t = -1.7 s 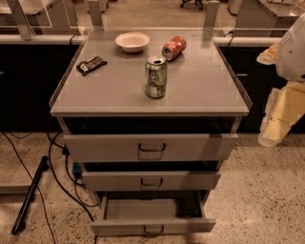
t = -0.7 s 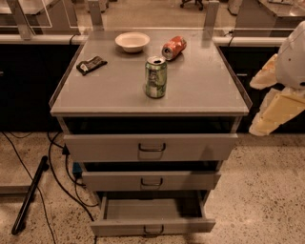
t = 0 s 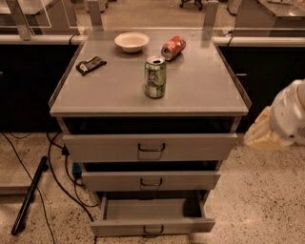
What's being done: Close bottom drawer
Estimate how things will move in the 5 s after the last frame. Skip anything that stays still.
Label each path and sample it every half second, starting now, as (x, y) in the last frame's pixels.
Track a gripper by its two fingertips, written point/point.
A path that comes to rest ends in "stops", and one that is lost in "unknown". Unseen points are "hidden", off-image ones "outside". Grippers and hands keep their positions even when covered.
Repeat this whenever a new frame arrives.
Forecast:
robot gripper with yellow fingers: (245, 138)/(246, 142) (237, 171)/(238, 178) (233, 184)/(234, 192) (232, 189)/(233, 196) (231, 197)/(232, 202) (230, 213)/(231, 218) (228, 221)/(229, 226) (226, 224)/(227, 229) (224, 228)/(225, 233) (213, 234)/(215, 239) (209, 237)/(210, 242)

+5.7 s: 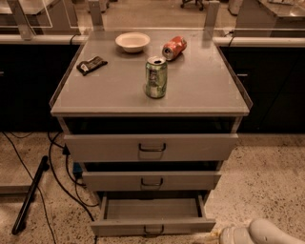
gray drawer with metal handle: (152, 214) (152, 214) (152, 214) (152, 214) (152, 214) (152, 214) (152, 210) (152, 207) (152, 204) (152, 200) (152, 198)
robot gripper with yellow fingers: (206, 238)/(207, 242) (198, 237)/(198, 241) (191, 237)/(191, 242) (190, 237)/(190, 242) (188, 234)/(187, 238) (184, 230)/(183, 234) (183, 224)/(181, 227) (182, 220)/(181, 223) (182, 215)/(181, 218) (180, 210)/(178, 213) (178, 205)/(176, 209)

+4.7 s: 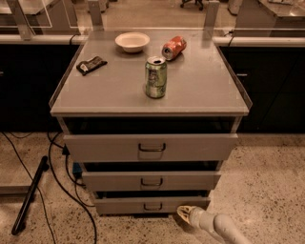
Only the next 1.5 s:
robot gripper with yellow fingers: (179, 208)/(178, 211) (178, 205)/(176, 208) (179, 211)/(178, 215) (181, 217)/(179, 222)

